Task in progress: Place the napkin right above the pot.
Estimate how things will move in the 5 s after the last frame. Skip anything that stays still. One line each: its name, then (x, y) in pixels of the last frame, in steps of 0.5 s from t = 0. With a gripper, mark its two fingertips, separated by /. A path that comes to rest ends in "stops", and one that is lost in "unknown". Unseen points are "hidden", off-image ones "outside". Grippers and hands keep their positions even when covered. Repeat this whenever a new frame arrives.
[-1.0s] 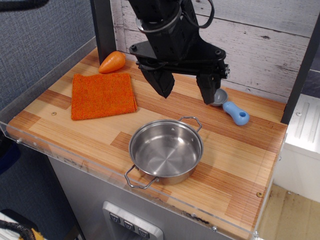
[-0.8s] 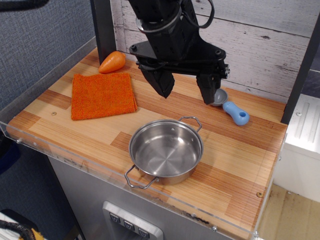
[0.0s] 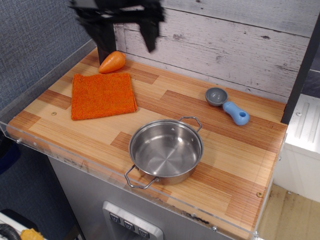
orange napkin: (103, 96) (103, 96) (103, 96) (103, 96) (103, 96) (103, 96) (113, 102) (135, 114) (158, 126) (167, 129) (169, 129)
steel pot with two handles: (166, 152) (166, 152) (166, 152) (166, 152) (166, 152) (166, 152) (169, 154) (176, 160) (182, 166) (191, 170) (194, 172)
black robot gripper: (108, 52)/(151, 52) (73, 47)/(111, 44) (66, 64)/(101, 61) (84, 85)/(118, 81) (88, 96)/(121, 93) (89, 102)/(121, 99) (98, 108)/(131, 105) (120, 121)/(154, 120) (142, 134)/(178, 134) (152, 131)/(188, 132) (153, 106)/(191, 105)

